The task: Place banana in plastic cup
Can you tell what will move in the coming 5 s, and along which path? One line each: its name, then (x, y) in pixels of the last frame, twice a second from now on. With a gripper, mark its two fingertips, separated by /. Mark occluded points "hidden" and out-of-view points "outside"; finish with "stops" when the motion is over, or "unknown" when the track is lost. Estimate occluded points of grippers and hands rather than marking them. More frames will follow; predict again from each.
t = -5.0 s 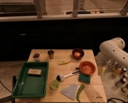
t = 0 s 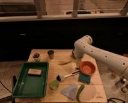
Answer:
robot's right gripper: (78, 66)/(74, 54) (76, 65)/(73, 53) (75, 65)/(72, 53) (74, 65)/(72, 53) (73, 65)/(71, 54) (72, 65)/(69, 54) (70, 66)/(67, 56) (69, 67)/(65, 57) (66, 65)/(65, 61) (66, 64)/(66, 63) (66, 60)/(65, 60)

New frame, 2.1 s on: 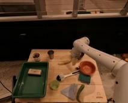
robot's right gripper: (73, 65)/(70, 54) (71, 65)/(68, 55) (70, 66)/(66, 56) (68, 67)/(65, 58) (66, 65)/(65, 62) (66, 63)/(66, 63) (66, 60)/(65, 59) (65, 58)/(64, 57) (65, 59)/(64, 58) (64, 60)/(63, 59) (63, 61)/(62, 60)

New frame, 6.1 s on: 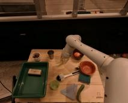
yellow banana: (62, 63) (59, 65) (55, 73) (53, 80) (54, 84) (55, 85) stops
robot's right gripper: (62, 63)/(61, 62) (59, 65)/(59, 64) (56, 72)/(55, 71) (54, 78)/(54, 77) (56, 82)/(55, 82) (59, 85)/(52, 82) (62, 85)/(48, 80) (63, 85)/(48, 80) (63, 84)/(49, 79) (63, 83)/(49, 78) (64, 82)/(49, 77)

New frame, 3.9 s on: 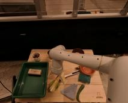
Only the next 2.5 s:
robot's right gripper: (63, 84)/(49, 79) (63, 83)/(49, 79) (64, 82)/(49, 78) (64, 81)/(50, 76) stops

